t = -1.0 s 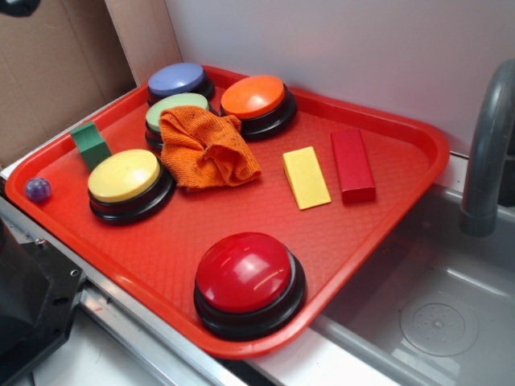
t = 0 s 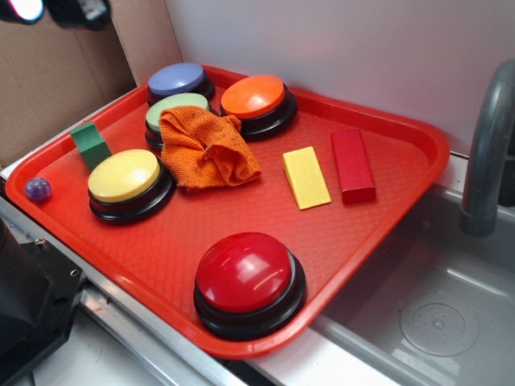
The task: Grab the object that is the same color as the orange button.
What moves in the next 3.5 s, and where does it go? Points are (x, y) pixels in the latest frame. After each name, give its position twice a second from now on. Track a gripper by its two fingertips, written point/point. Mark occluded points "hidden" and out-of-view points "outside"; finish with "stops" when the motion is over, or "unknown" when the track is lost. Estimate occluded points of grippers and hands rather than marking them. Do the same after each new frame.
orange cloth: (206, 150) (206, 150) (206, 150) (206, 150) (208, 151) (210, 153) (200, 145) (176, 122)
robot's right gripper: (44, 27)/(97, 31) (108, 69)/(170, 61) (138, 103)/(198, 92) (152, 135)/(209, 128) (168, 147)/(222, 139) (180, 149)/(214, 143) (179, 132)/(197, 131) (165, 84)/(182, 87)

